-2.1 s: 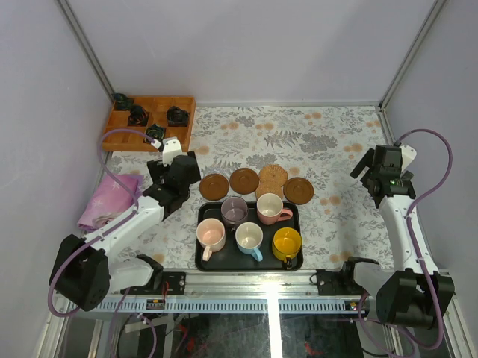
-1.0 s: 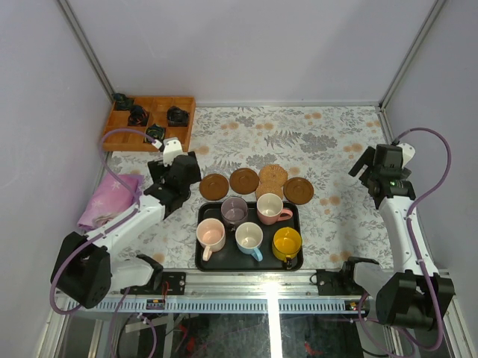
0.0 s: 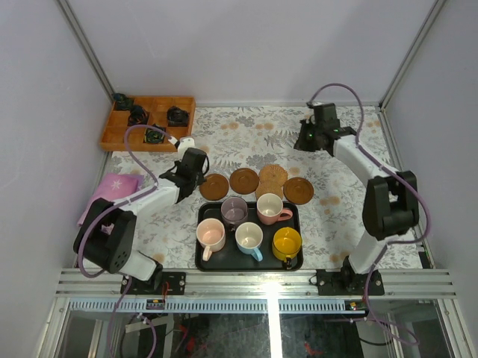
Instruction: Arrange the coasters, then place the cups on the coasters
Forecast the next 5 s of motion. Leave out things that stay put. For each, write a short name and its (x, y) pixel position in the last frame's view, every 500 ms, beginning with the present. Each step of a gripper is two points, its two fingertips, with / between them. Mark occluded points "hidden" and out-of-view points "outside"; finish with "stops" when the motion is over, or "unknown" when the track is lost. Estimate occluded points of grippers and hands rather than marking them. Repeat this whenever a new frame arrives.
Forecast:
dark wooden coaster: (214, 186) (214, 186) (214, 186) (214, 182) (211, 171) (212, 162) (213, 157) stops
dark wooden coaster: (244, 181) (244, 181) (244, 181) (250, 174) (268, 154) (297, 145) (318, 152) (323, 160) (323, 160) hidden hidden
light woven coaster: (273, 176) (273, 176) (273, 176) (278, 174) (291, 167) (296, 166) stops
robot's left gripper: (196, 175)/(196, 175) (206, 180)/(206, 180) (211, 187)/(211, 187) (214, 179)/(214, 179) (210, 166)/(210, 166) (211, 157)/(211, 157) (212, 152)/(212, 152) (211, 149)/(211, 149) (220, 147)/(220, 147) (255, 175)/(255, 175) (268, 192)/(268, 192)
robot's right gripper: (295, 147)/(295, 147) (252, 166)/(252, 166) (242, 180)/(242, 180) (245, 177)/(245, 177) (269, 154)/(269, 154) (299, 145)/(299, 145) (319, 156)/(319, 156) (322, 159)/(322, 159) (322, 150)/(322, 150) (310, 178)/(310, 178) (304, 184)/(304, 184)

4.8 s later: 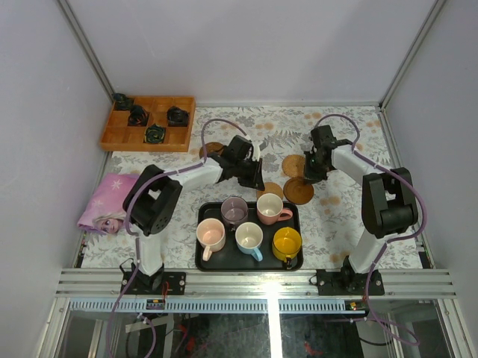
light woven coaster: (270, 193) (270, 193) (270, 192) (248, 177) (238, 161) (237, 157) stops
dark wooden coaster: (298, 190) (298, 190) (299, 190) (277, 180) (266, 166) (264, 158) stops
robot's left gripper: (264, 188)/(264, 188) (267, 197)/(267, 197) (267, 195)/(267, 195) (247, 180)/(247, 180) (236, 163)/(236, 163) (236, 160)/(236, 160) (238, 160)/(238, 160) (239, 158)/(239, 158) (240, 158)/(240, 158) (241, 146)/(241, 146) (221, 152)/(222, 152)
robot's right gripper: (305, 183)/(305, 183) (302, 186)/(302, 186) (295, 191)/(295, 191) (274, 182)/(274, 182) (262, 163)/(262, 163) (261, 156)/(261, 156) (264, 153)/(264, 153) (267, 153)/(267, 153) (269, 152)/(269, 152) (278, 145)/(278, 145) (294, 169)/(294, 169)

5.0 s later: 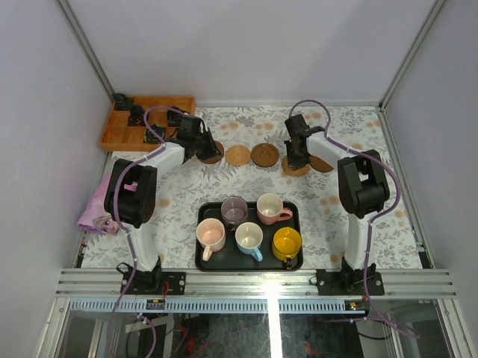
light woven coaster: (296, 165) (295, 163) (294, 158) stops
robot's left gripper: (220, 154)/(221, 153) (217, 153)/(217, 153) (213, 153)/(214, 153) (213, 153)/(213, 153) (207, 149)/(207, 149) (205, 152)/(205, 152) (204, 152)/(204, 152) (203, 154)/(203, 154) (203, 153)/(203, 153) (213, 129)/(213, 129) (236, 144)/(236, 144)
robot's right gripper: (295, 169)/(295, 169) (294, 161)/(294, 161) (293, 157)/(293, 157) (294, 155)/(294, 155) (292, 154)/(292, 154) (292, 154)/(292, 154) (292, 154)/(292, 154) (291, 155)/(291, 155) (291, 154)/(291, 154) (299, 138)/(299, 138) (323, 156)/(323, 156)

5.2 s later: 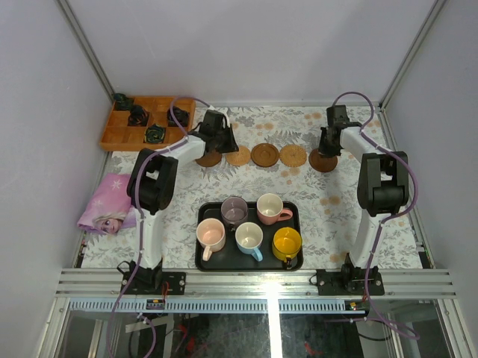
robot's right gripper: (323, 156)/(323, 156) (322, 158)/(322, 158) (321, 161)/(321, 161) (322, 157)/(322, 157) (323, 153)/(323, 153) (323, 153)/(323, 153) (323, 141)/(323, 141) (330, 128)/(330, 128) (330, 130)/(330, 130) (330, 130)/(330, 130) (327, 131)/(333, 132)

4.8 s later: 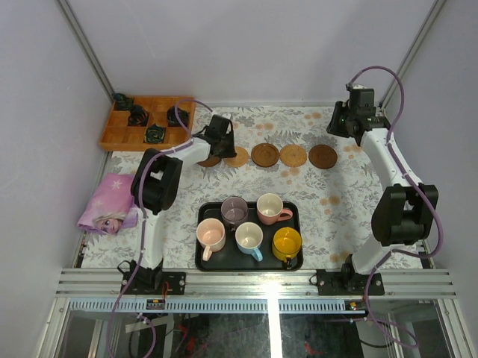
robot's left gripper: (232, 153)/(232, 153) (232, 136)/(233, 136) (214, 154)/(224, 152) (193, 171)/(213, 166) (187, 177)/(207, 170) (185, 178)/(205, 171) stops
robot's right gripper: (328, 129)/(333, 130) (322, 143)/(330, 144) (302, 174)/(316, 172) (294, 195)/(312, 191) (281, 213)/(296, 205) (280, 219)/(296, 210) (282, 220)/(296, 209) (276, 220)/(288, 211) (276, 223)/(286, 216) (274, 224)/(285, 217) (277, 221)/(281, 219)

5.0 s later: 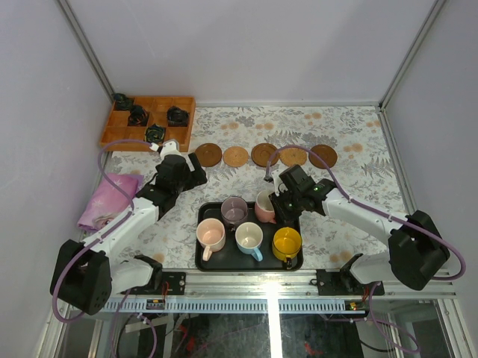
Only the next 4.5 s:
pink cup with white interior: (269, 207) (270, 206) (278, 188) (299, 161) (326, 145) stops
robot's right gripper: (277, 221)/(280, 219) (278, 219)/(280, 218) (284, 195)/(287, 194) (307, 162)/(310, 161) (328, 154)/(331, 153) (328, 157)/(330, 157) (327, 156)/(330, 155) (327, 156)/(330, 156) (324, 152)/(337, 152) (328, 155)/(340, 156)

